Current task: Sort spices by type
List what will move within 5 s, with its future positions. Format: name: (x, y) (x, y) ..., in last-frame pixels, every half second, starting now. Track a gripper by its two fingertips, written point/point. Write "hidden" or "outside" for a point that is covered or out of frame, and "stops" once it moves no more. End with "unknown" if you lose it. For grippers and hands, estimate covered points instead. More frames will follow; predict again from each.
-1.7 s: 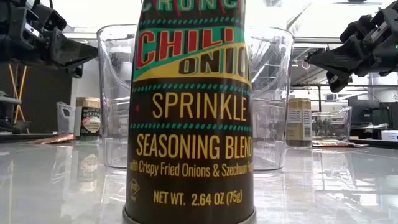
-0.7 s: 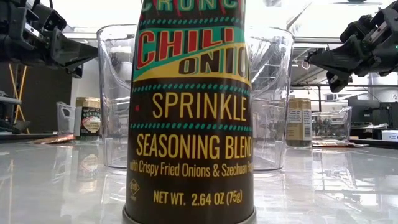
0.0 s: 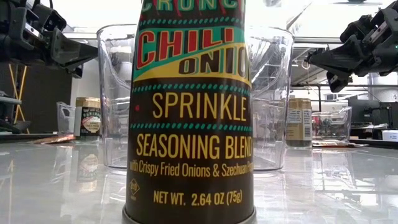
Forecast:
robot's right gripper: (309, 63)/(309, 63) (309, 63)/(309, 63) (309, 63)/(309, 63) (309, 63)/(309, 63) (308, 34)/(307, 34) (289, 25)/(289, 30) (275, 63)/(295, 69) (283, 98)/(307, 97) (286, 108)/(309, 109) (289, 118)/(310, 117) (290, 115)/(306, 116)

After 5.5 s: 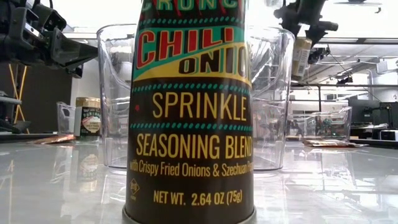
gold-lidded spice jar with barcode label: (300, 59) (314, 102) (312, 111) (311, 121) (310, 123) (309, 123) (309, 124) (313, 124) (316, 124) stops
robot's right gripper: (286, 54)/(301, 57) (303, 100)/(319, 97) (300, 112)/(317, 108) (300, 116)/(317, 112) (298, 115)/(319, 110) (286, 99)/(304, 99) (292, 114)/(292, 114) (301, 113)/(301, 113) (311, 110)/(311, 110) (282, 73)/(282, 73) (396, 1)/outside

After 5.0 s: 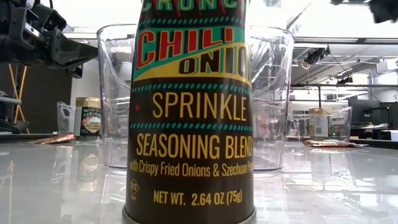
robot's right gripper: (396, 1)/outside outside outside stops

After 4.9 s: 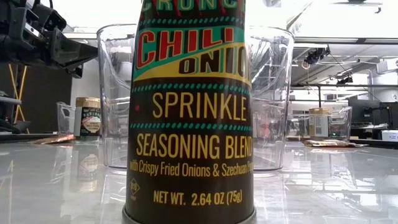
gold-lidded spice jar with dark label: hidden hidden hidden (297, 89) (299, 108) (302, 122) stops
robot's right gripper: outside outside (271, 40)/(286, 45) (295, 87)/(312, 85) (297, 109)/(313, 105) (294, 112)/(311, 109) (290, 112)/(307, 109) (283, 92)/(299, 92) (309, 103)/(310, 102) (302, 118)/(302, 118) (304, 116)/(305, 116)

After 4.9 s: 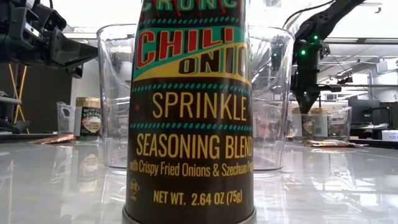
robot's left gripper: (100, 52)/(100, 52) (100, 52)/(100, 52) (100, 52)/(100, 52) (100, 52)/(100, 52) (100, 52)/(100, 52) (99, 19)/(99, 19) outside outside outside outside outside
robot's right gripper: (304, 117)/(304, 117) (302, 115)/(302, 115) (301, 115)/(301, 115) (298, 98)/(298, 98) (270, 48)/(270, 48) (272, 41)/(272, 41) (272, 42)/(272, 42) (290, 57)/(290, 57) (294, 62)/(294, 62) stops

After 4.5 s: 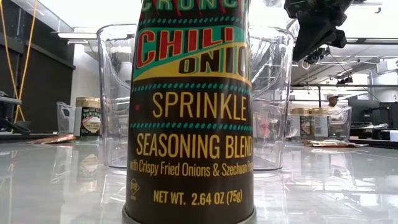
robot's left gripper: outside outside outside outside outside outside outside (75, 49)/(80, 41) (161, 73)/(169, 72) (206, 104)/(211, 104) (223, 101)/(230, 101)
robot's right gripper: (292, 61)/(292, 61) (292, 61)/(292, 61) (291, 61)/(291, 61) (291, 61)/(291, 61) (290, 61)/(290, 61) (290, 61)/(290, 61) (290, 61)/(290, 61) (285, 61)/(285, 61) (249, 42)/(249, 42) (235, 12)/(235, 12) outside

